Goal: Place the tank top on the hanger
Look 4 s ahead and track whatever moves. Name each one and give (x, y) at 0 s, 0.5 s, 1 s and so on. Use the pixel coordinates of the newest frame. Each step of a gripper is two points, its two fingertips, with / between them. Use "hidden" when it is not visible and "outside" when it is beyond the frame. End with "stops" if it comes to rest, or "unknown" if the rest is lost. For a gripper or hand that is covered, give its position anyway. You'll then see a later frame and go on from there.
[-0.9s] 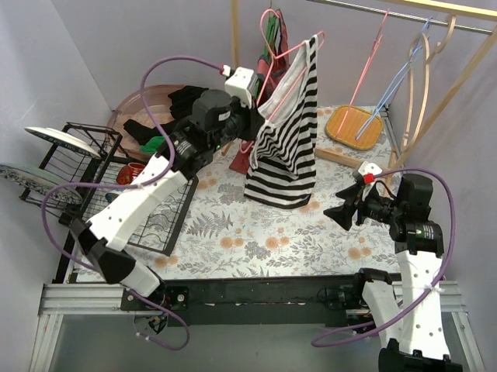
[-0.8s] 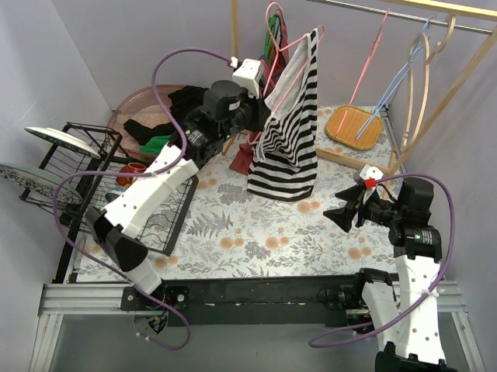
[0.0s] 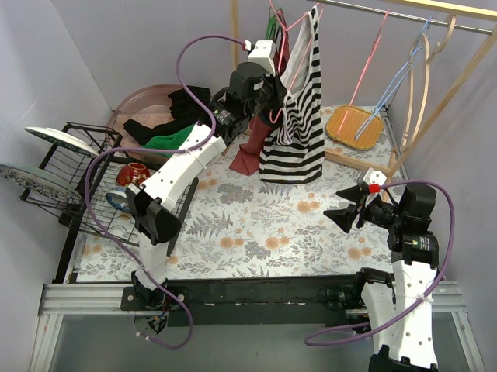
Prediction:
robot's left gripper: (284, 89)/(286, 89) (281, 86)/(283, 86) (284, 82)/(286, 82) (290, 85)/(291, 85) (284, 89)/(293, 89) (267, 86)/(290, 86) (231, 101)/(259, 105) (191, 155)/(217, 165) (185, 179)/(210, 187)
robot's right gripper: (324, 210)/(336, 192) (324, 210)/(336, 192) (324, 210)/(336, 192) (324, 210)/(336, 193) (324, 210)/(336, 192) (327, 209)/(339, 192) (348, 188)/(376, 171) (383, 169)/(422, 166) (399, 166)/(441, 167)

